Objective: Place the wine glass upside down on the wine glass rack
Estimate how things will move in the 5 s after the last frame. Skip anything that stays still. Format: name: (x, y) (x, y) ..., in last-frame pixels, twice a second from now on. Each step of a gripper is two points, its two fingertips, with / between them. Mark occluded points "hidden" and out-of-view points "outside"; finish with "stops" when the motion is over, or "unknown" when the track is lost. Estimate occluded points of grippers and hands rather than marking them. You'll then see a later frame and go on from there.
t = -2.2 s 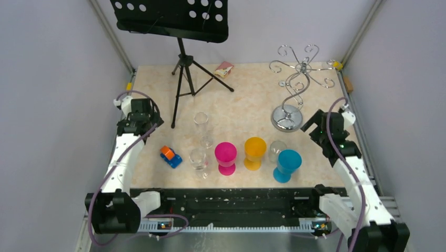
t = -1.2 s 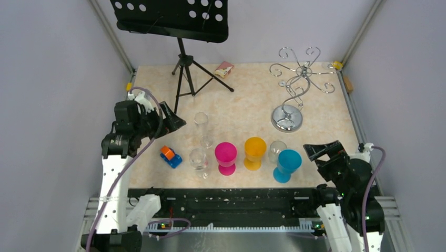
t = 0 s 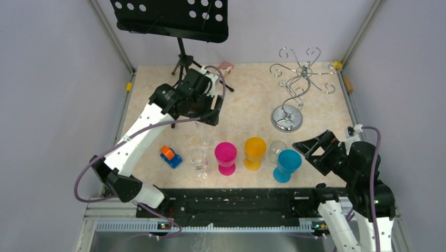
clear champagne flute: (203, 129) (203, 129) (205, 129) (205, 129) (204, 127) (199, 111) (214, 111) (238, 124) (248, 131) (251, 133) (252, 133)
robot's left gripper: (200, 116)/(218, 122) (206, 113)/(219, 118) (206, 120)/(213, 122) (209, 125)/(211, 126) (210, 125)/(211, 126) (202, 110)/(204, 111) (199, 114)/(200, 114) (231, 120)/(232, 120) (241, 125)/(242, 125) (244, 126)/(245, 126) (245, 125)/(248, 125)
robot's right gripper: (294, 143)/(305, 155) (292, 148)/(302, 160) (291, 149)/(301, 161) (290, 149)/(300, 162) (289, 148)/(299, 161) (288, 145)/(298, 158) (286, 141)/(295, 153) (284, 133)/(292, 143) (283, 134)/(287, 138) (282, 138)/(283, 140) (281, 142)/(281, 142)

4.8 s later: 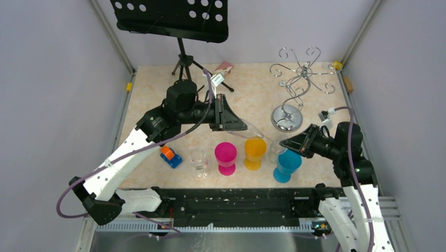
clear champagne flute: (252, 133) (253, 131) (256, 121) (255, 118) (254, 107) (245, 111) (235, 121) (226, 131) (230, 119) (229, 122) (226, 122)
robot's left gripper: (246, 126)/(246, 126) (242, 125)/(252, 124) (224, 117)/(240, 119) (200, 124)/(221, 127) (178, 123)/(201, 127) (180, 128)/(203, 132) (185, 125)/(207, 128) (200, 123)/(218, 124) (210, 117)/(224, 115) (217, 115)/(227, 110) (220, 110)/(224, 107)
robot's right gripper: (281, 142)/(281, 142) (283, 140)/(283, 140) (287, 126)/(287, 126) (285, 122)/(285, 122) (288, 103)/(288, 103) (278, 99)/(278, 99) (263, 98)/(263, 98) (246, 108)/(246, 108) (245, 100)/(245, 100) (231, 107)/(231, 107) (228, 108)/(228, 108)

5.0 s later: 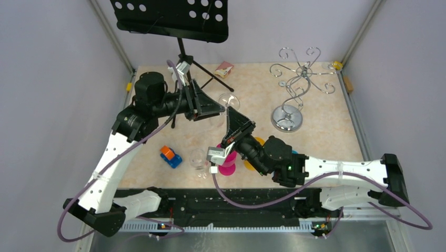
clear champagne flute: (226, 122) (226, 123) (225, 123) (201, 114) (182, 108) (192, 116) (206, 119) (213, 123) (218, 122) (228, 120) (238, 118)
robot's left gripper: (220, 111)/(224, 107) (224, 109)/(225, 108) (223, 110)/(223, 110) (206, 109)/(206, 109) (191, 114)/(191, 114) (200, 123)/(200, 123) (209, 125)/(209, 125) (212, 128)/(212, 128) (214, 125)/(214, 125) (225, 118)/(225, 118) (232, 116)/(232, 116)
robot's right gripper: (228, 108)/(228, 108) (228, 110)/(228, 110) (225, 116)/(227, 107) (220, 123)/(226, 104) (210, 140)/(225, 119) (217, 134)/(235, 126) (221, 127)/(233, 128) (219, 125)/(225, 125) (236, 122)/(245, 124) (257, 119)/(271, 123) (268, 125)/(287, 129)

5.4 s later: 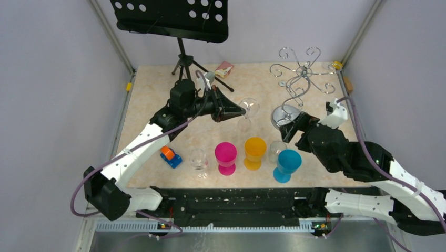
clear champagne flute: (247, 116) (259, 104) (273, 102) (282, 99) (287, 90) (288, 84) (283, 80) (284, 79) (284, 77) (281, 76) (276, 76)
robot's left gripper: (245, 111)/(245, 111) (257, 97)/(257, 97) (271, 90)/(271, 90) (281, 88)/(281, 88) (287, 80)/(287, 80) (288, 76)/(288, 76) (284, 72)/(284, 72) (282, 69)/(282, 69) (285, 68)/(285, 68) (282, 64)/(282, 64) (277, 62)/(277, 62)

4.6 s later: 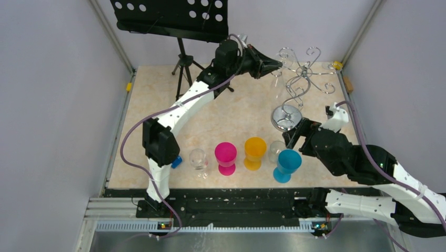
clear champagne flute: (281, 76) (275, 77) (273, 79) (273, 82) (274, 85) (274, 87) (275, 87) (278, 87) (274, 87) stops
robot's left gripper: (281, 64)/(281, 64) (277, 62)/(277, 62) (272, 65)/(272, 65) (270, 68)/(270, 68) (273, 71)/(273, 71) (277, 74)/(277, 74) (277, 75)/(277, 73) (274, 84)/(279, 74) (269, 90)/(277, 77) (236, 110)/(248, 103) (199, 129)/(216, 129)
robot's right gripper: (284, 132)/(304, 137) (284, 132)/(304, 137) (283, 132)/(303, 137) (283, 131)/(303, 136) (282, 131)/(302, 136) (281, 131)/(301, 136) (281, 131)/(301, 136) (281, 131)/(301, 136) (280, 131)/(300, 135) (275, 130)/(295, 134) (269, 131)/(290, 134)

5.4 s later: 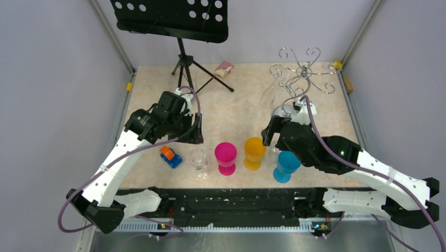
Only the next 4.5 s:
clear round wine glass: (199, 162) (199, 162) (199, 162) (198, 165) (195, 160) (193, 148) (197, 129) (210, 124) (217, 126) (221, 129)
robot's left gripper: (187, 138)/(203, 140) (197, 150)/(206, 153) (201, 161)/(206, 163) (205, 164)/(206, 165) (202, 162)/(203, 163) (195, 146)/(196, 146) (195, 132)/(196, 132) (205, 127)/(205, 127) (209, 127)/(210, 128) (212, 130)/(213, 130)
robot's right gripper: (264, 131)/(285, 133) (261, 132)/(283, 134) (261, 132)/(283, 134) (260, 132)/(281, 133) (259, 132)/(281, 133) (256, 132)/(277, 133) (247, 130)/(267, 130) (239, 126)/(256, 126) (243, 126)/(252, 126) (247, 125)/(251, 125)

